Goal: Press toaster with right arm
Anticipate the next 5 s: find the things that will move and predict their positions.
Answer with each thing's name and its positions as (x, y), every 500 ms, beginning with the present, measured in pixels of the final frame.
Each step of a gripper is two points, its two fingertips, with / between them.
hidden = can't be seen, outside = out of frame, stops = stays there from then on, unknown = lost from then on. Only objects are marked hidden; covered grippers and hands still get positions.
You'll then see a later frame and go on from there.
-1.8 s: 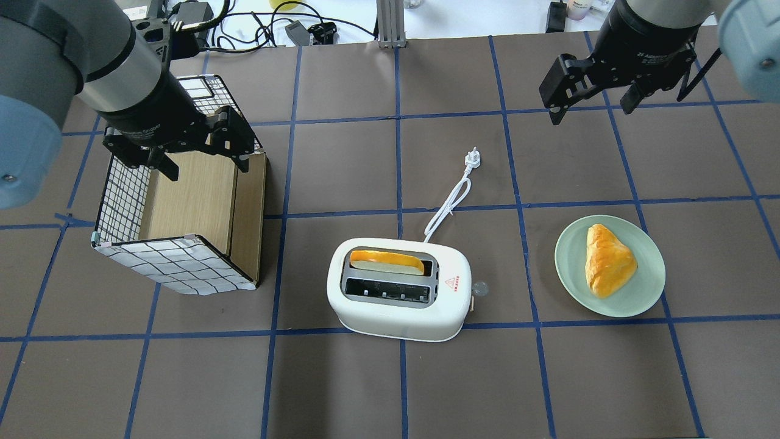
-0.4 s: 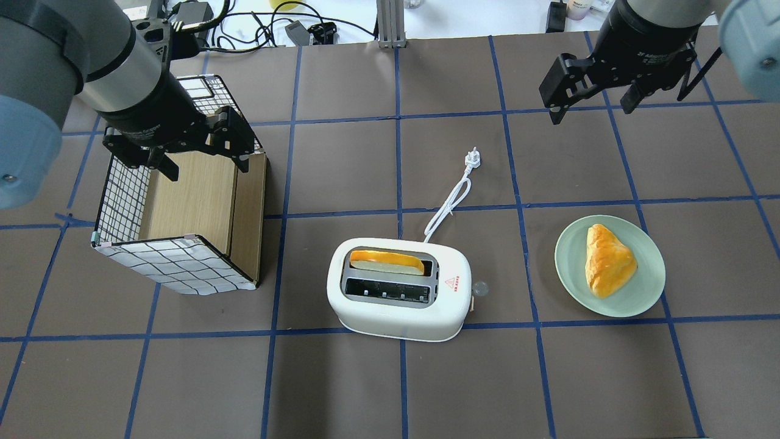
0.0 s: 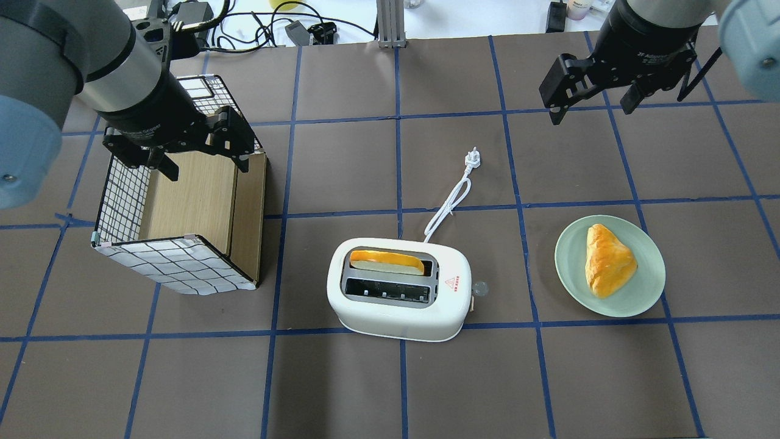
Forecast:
robot's right gripper: (556, 119)/(622, 109) (556, 119)/(623, 109) (564, 140)/(632, 135) (597, 236)/(626, 239) (560, 243)/(561, 243) (518, 242)/(519, 242) (498, 266)/(498, 266) (485, 270)/(486, 270) (483, 272)/(483, 272) (482, 280)/(482, 280) (481, 285)/(481, 285)

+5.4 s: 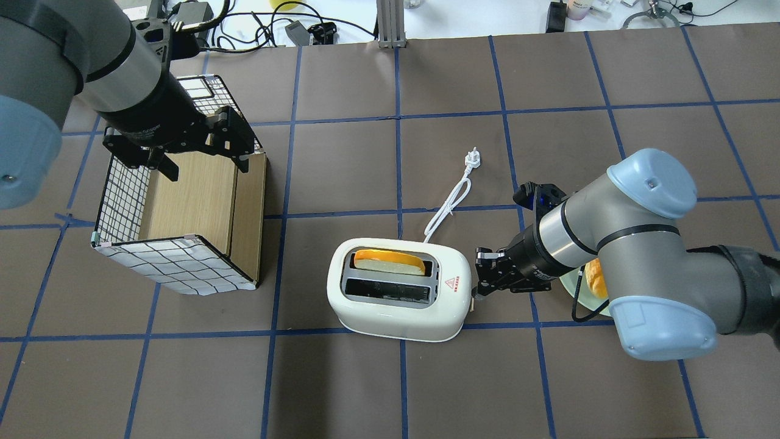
robot's right gripper: (481, 289)/(481, 289) (480, 292)/(481, 292) (480, 297)/(480, 297) (488, 298)/(488, 298) (521, 296)/(521, 296) (559, 264)/(559, 264) (568, 190)/(583, 190) (551, 145)/(612, 139) (556, 110)/(624, 100) (539, 116)/(606, 100) (552, 112)/(617, 101)

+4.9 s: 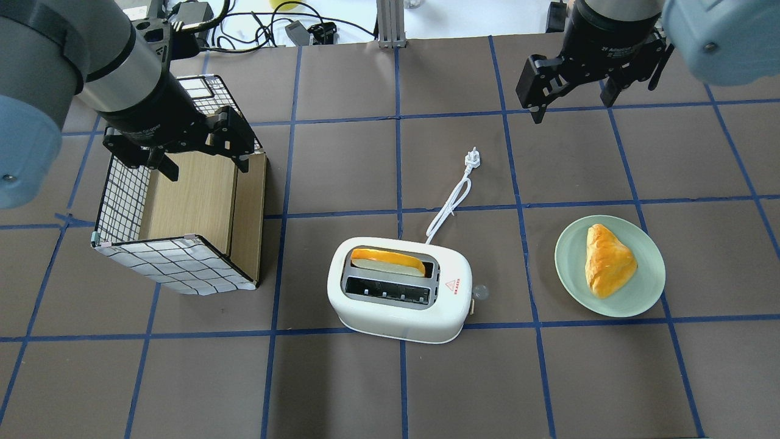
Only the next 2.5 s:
robot's right gripper: (539, 118)/(604, 103) (575, 103)/(643, 99) (578, 102)/(647, 100) (569, 102)/(636, 98) (555, 102)/(622, 101) (553, 101)/(620, 95)

